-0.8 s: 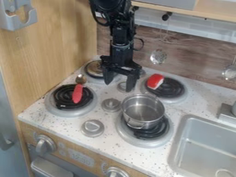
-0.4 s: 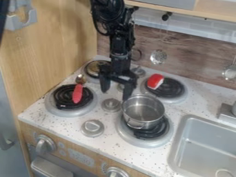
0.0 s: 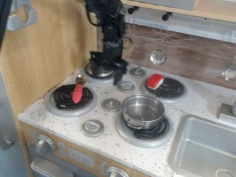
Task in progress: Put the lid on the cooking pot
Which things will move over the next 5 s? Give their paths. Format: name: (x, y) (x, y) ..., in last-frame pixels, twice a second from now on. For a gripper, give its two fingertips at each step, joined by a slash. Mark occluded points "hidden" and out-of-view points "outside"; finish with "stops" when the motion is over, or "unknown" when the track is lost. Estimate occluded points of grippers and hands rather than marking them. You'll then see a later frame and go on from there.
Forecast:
silver pot lid: (100, 69) (100, 69) (100, 69) (100, 69) (99, 69) (97, 69) (103, 71) (119, 74) (136, 77) (143, 91) (143, 107)
black robot gripper: (96, 76)/(115, 85) (92, 65)/(112, 73) (89, 59)/(108, 66) (86, 60)/(105, 66) (88, 62)/(103, 66) (92, 63)/(101, 66) (100, 65)/(106, 68) (116, 68)/(123, 70) (133, 70)/(139, 73) (141, 84)/(148, 87) (142, 100)/(149, 103)

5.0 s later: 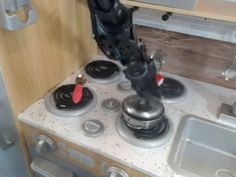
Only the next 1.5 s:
silver pot lid: (143, 107) (149, 106) stops
steel cooking pot: (143, 112) (148, 111) stops
black robot gripper: (142, 100)/(149, 103) (146, 99)/(153, 102) (136, 98)/(152, 108) (129, 90)/(150, 104)

